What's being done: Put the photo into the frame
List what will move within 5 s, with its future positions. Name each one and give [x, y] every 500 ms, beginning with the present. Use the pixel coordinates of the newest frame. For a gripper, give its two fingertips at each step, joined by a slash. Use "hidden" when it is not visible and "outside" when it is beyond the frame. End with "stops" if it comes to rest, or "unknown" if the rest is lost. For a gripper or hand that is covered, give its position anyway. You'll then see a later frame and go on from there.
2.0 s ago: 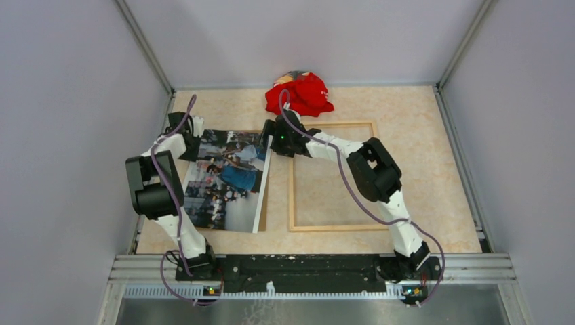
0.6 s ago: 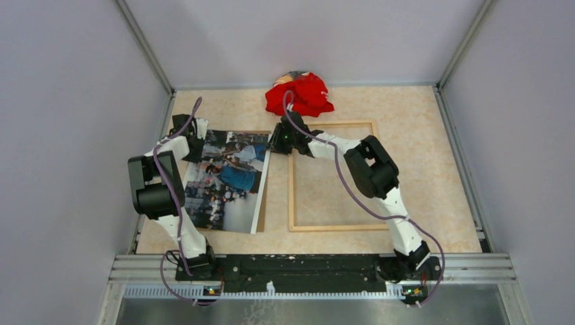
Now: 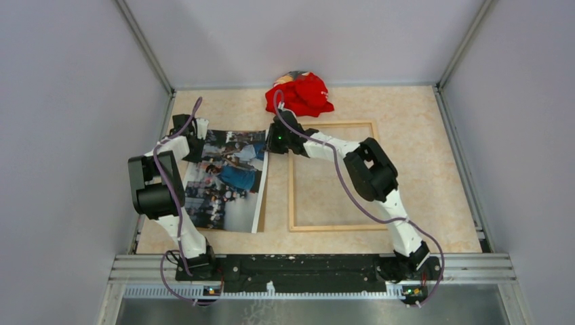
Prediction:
printed photo: [226, 180] [226, 179] [226, 178] [235, 168] [291, 140] [376, 127] [359, 174] [342, 180] [345, 182] [342, 181] [338, 180]
robot's left gripper: [194, 161]/[196, 161] [194, 161]/[197, 161] [197, 161]/[200, 162] [190, 160]/[205, 163] [172, 147]/[195, 150] [178, 148]/[200, 151] [181, 153]/[202, 155] [182, 156]/[202, 159] stops
robot's right gripper: [263, 150]/[266, 150] [260, 145]/[260, 145] [257, 145]/[258, 145] [259, 143]/[259, 143] [305, 93]/[305, 93] [395, 87]/[395, 87] [314, 138]/[314, 138] [318, 131]/[318, 131] [328, 140]/[328, 140] [329, 136]/[329, 136] [326, 130]/[326, 130]

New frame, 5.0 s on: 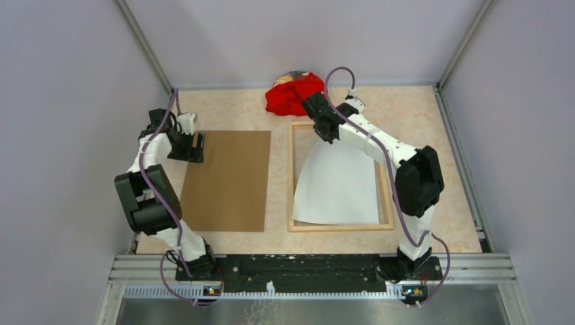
robot's left gripper: [183, 158]/[203, 161] [184, 159]/[203, 161] [184, 159]/[203, 161] [184, 159]/[203, 161] [184, 159]/[203, 161] [184, 159]/[204, 162] [182, 159]/[203, 163] [156, 157]/[176, 159] [162, 178]/[177, 181] [171, 176]/[186, 179] [173, 175]/[188, 179]
robot's right gripper: [327, 131]/[327, 131] [324, 135]/[324, 135] [318, 128]/[318, 128] [323, 134]/[323, 134] [322, 135]/[325, 136] [307, 133]/[331, 142] [301, 133]/[325, 142] [261, 151]/[285, 156] [258, 174]/[281, 178] [248, 174]/[270, 180] [249, 171]/[268, 179]

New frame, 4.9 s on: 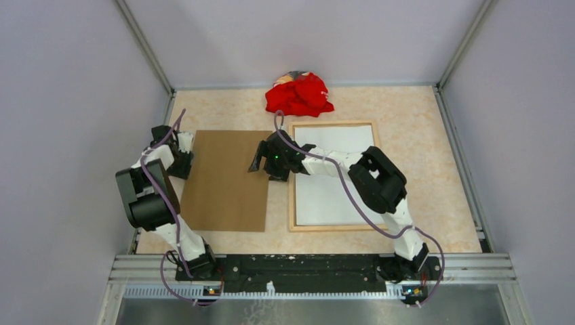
brown backing board: [227, 180] [228, 176] [225, 163] [231, 165] [244, 156] [263, 132] [255, 122] [253, 117] [253, 120] [261, 118] [271, 139]
robot's left gripper: [173, 175]/[187, 179] [174, 172]/[189, 177] [189, 170]/[203, 176] [191, 169]/[207, 174] [199, 132]/[218, 144] [210, 133]/[222, 162] [218, 153]/[223, 182] [216, 141]/[221, 157] [217, 141]/[217, 141] [218, 129]/[218, 129] [223, 147]/[223, 147]
robot's right gripper: [249, 172]/[268, 179] [247, 167]/[262, 173] [227, 154]/[233, 159] [239, 164]/[242, 166] [263, 163]/[263, 164] [281, 129]/[281, 129] [280, 119]/[280, 119] [283, 113]/[284, 113] [283, 118]/[290, 129] [328, 143]/[342, 125] [321, 149]/[327, 123]

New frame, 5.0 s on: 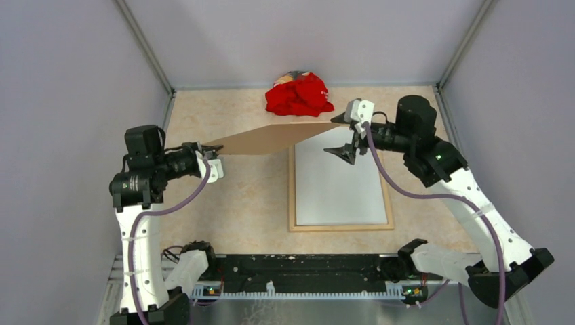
brown backing board: [271, 138] [263, 144] [260, 142] [269, 125] [292, 106] [327, 136] [344, 154] [343, 163] stops
robot's left gripper: [223, 147]/[223, 147] [223, 150]/[223, 150] [223, 151]/[223, 151] [208, 103]/[225, 135] [194, 81]/[219, 109] [209, 113]/[228, 135] [233, 139]/[247, 161] [239, 142]/[251, 164] stops
robot's right gripper: [324, 147]/[330, 121] [305, 158]/[305, 134] [297, 142]/[297, 141] [289, 131]/[289, 131] [308, 94]/[308, 94] [354, 120]/[354, 120] [365, 136]/[365, 136] [364, 144]/[364, 144] stops

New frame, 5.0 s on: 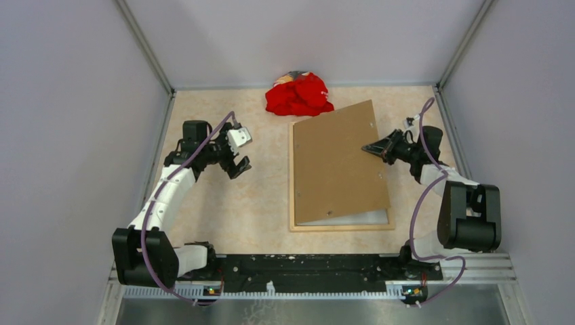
brown backing board: [341, 164] [340, 165] [340, 166] [340, 168] [338, 170] [338, 171] [338, 174] [338, 175] [333, 176] [318, 180] [317, 180]
wooden picture frame: [339, 176] [339, 176] [339, 176] [339, 176] [337, 177] [337, 177] [337, 177] [337, 177] [333, 178] [318, 181] [317, 181]
robot's left gripper: [240, 144]/[251, 166] [240, 144]/[251, 166] [240, 145]/[251, 167] [240, 146]/[251, 168] [241, 147]/[252, 169] [241, 148]/[252, 170] [241, 150]/[251, 172] [244, 154]/[254, 175] [262, 165]/[268, 185] [264, 165]/[271, 182] [263, 170]/[268, 181]
robot's right gripper: [364, 147]/[364, 147] [363, 148]/[363, 149] [363, 151]/[363, 151] [363, 152]/[363, 152] [358, 155]/[366, 162] [353, 157]/[373, 164] [357, 154]/[382, 158] [368, 149]/[390, 158] [363, 152]/[381, 164] [347, 158]/[364, 168] [335, 150]/[349, 156]

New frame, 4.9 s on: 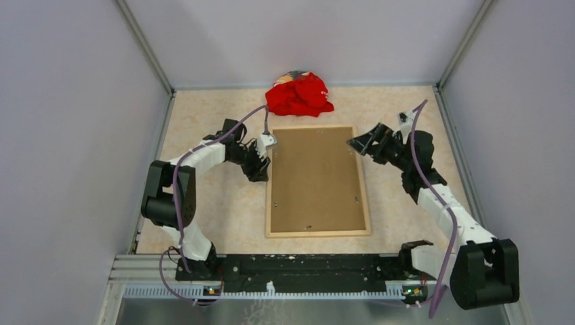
robot's right gripper: [348, 141]/[362, 148] [289, 190]/[294, 190] [276, 205]/[281, 204] [272, 203]/[277, 203] [271, 203]/[276, 203] [270, 203]/[275, 203] [269, 203]/[274, 203] [268, 203]/[272, 203] [269, 192]/[276, 191] [272, 197]/[279, 197] [268, 204]/[275, 204]

